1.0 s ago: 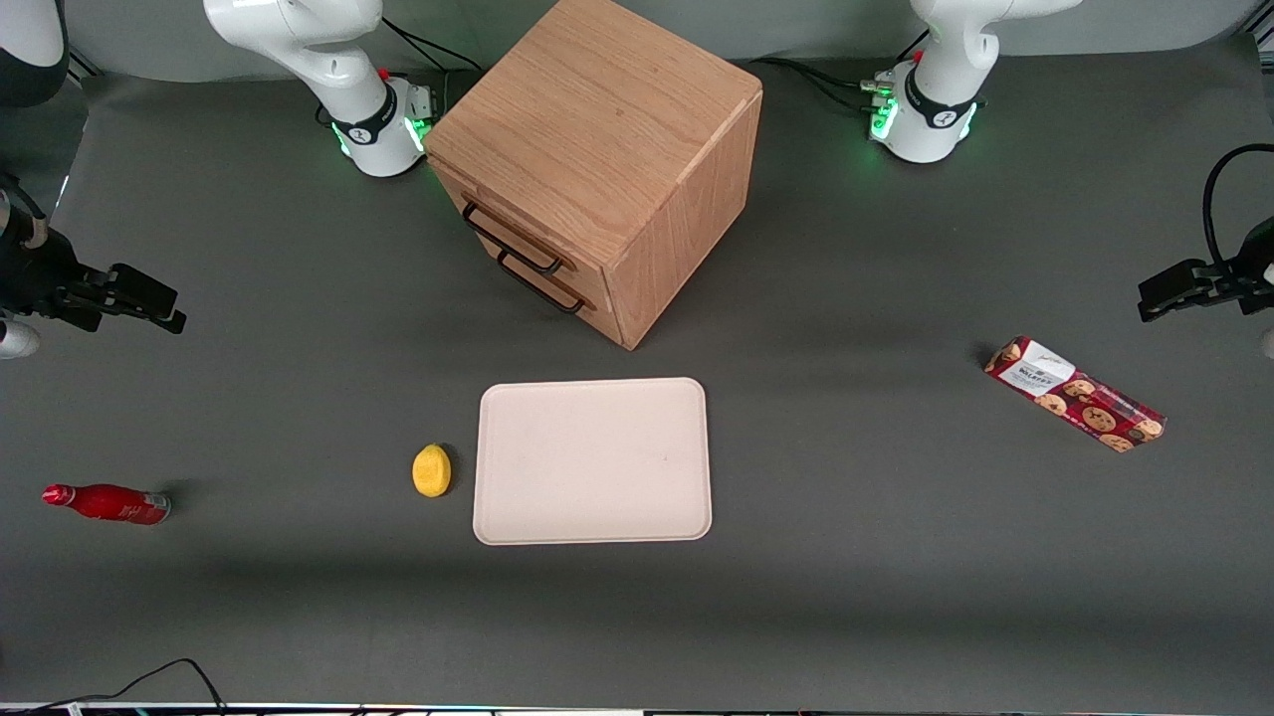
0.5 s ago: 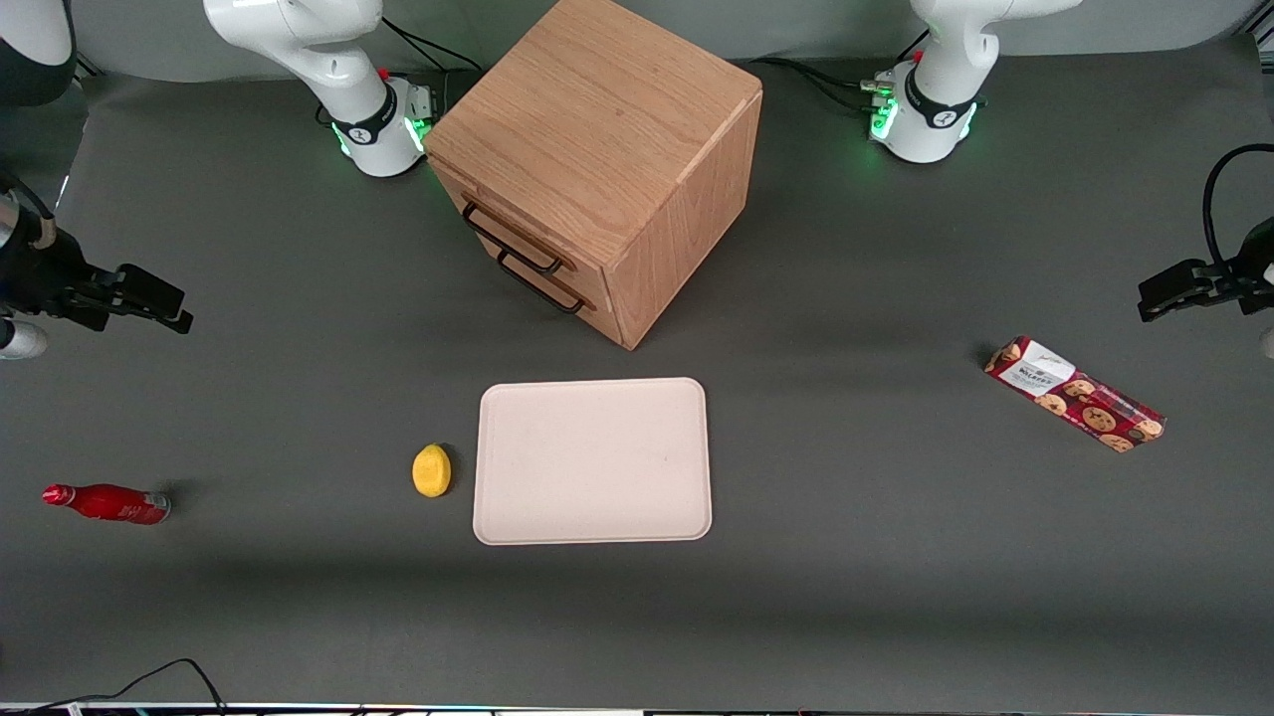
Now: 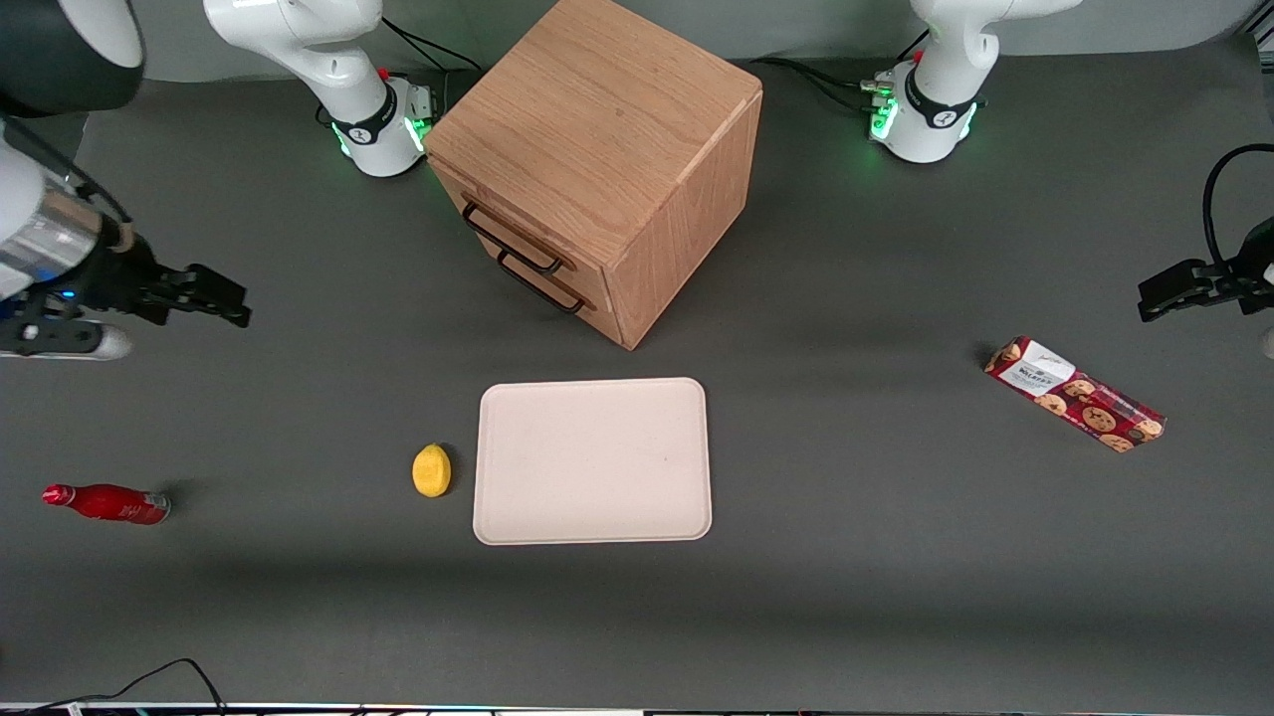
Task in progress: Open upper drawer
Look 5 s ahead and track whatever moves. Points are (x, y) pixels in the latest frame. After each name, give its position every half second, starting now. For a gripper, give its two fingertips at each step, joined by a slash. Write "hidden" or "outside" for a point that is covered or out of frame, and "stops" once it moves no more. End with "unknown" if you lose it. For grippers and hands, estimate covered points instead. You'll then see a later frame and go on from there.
gripper: (170, 318)/(245, 321) (292, 304)/(365, 289) (364, 293)/(427, 255) (445, 290)/(494, 243) (468, 285)/(508, 235) (475, 290)/(512, 241) (481, 291)/(517, 243) (483, 294)/(519, 246) (485, 298)/(521, 251) (482, 304)/(518, 258) (469, 316)/(506, 271)

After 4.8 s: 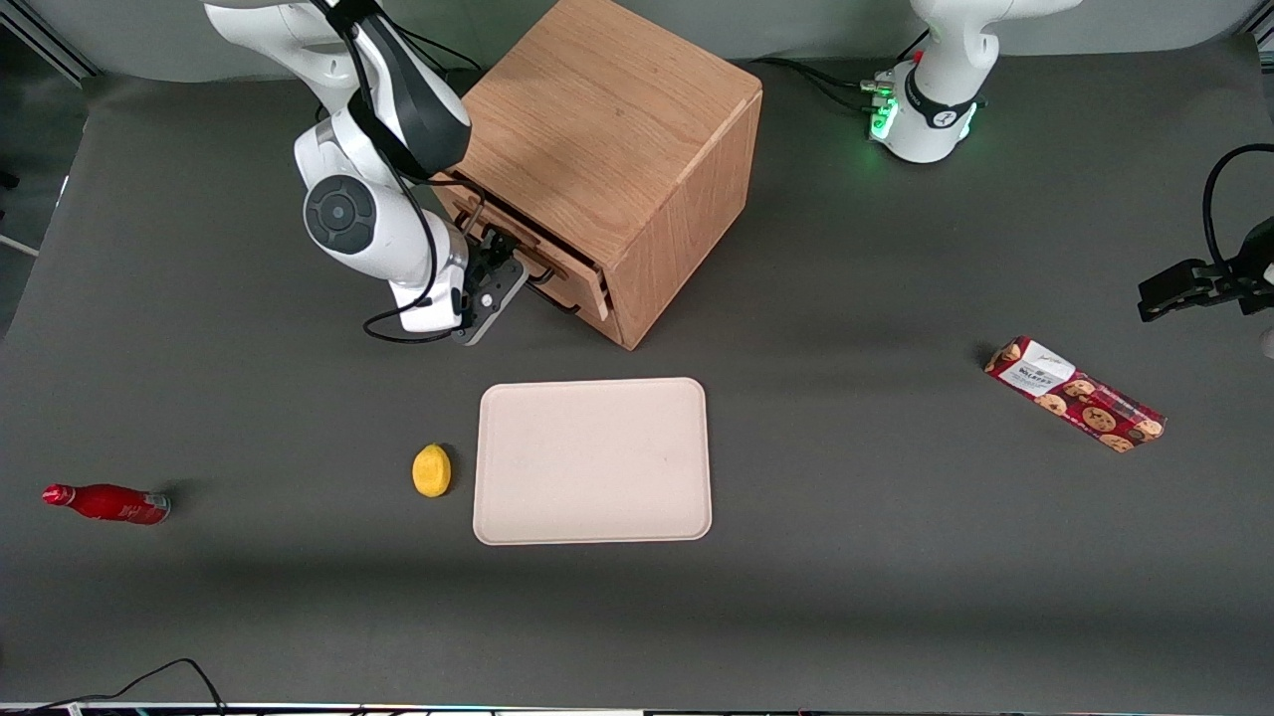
wooden upper drawer with black handle: (571, 181) (555, 199) (537, 219) (518, 240) (501, 259) (490, 274) (481, 283) (474, 291) stops
gripper: (477, 309)/(514, 263) (457, 326)/(496, 281) (426, 347)/(468, 304) (396, 363)/(440, 320) (366, 378)/(412, 337) (348, 390)/(396, 350) (330, 405)/(379, 365) (320, 412)/(369, 372) (320, 413)/(370, 373) (316, 412)/(366, 372) (276, 404)/(333, 361)

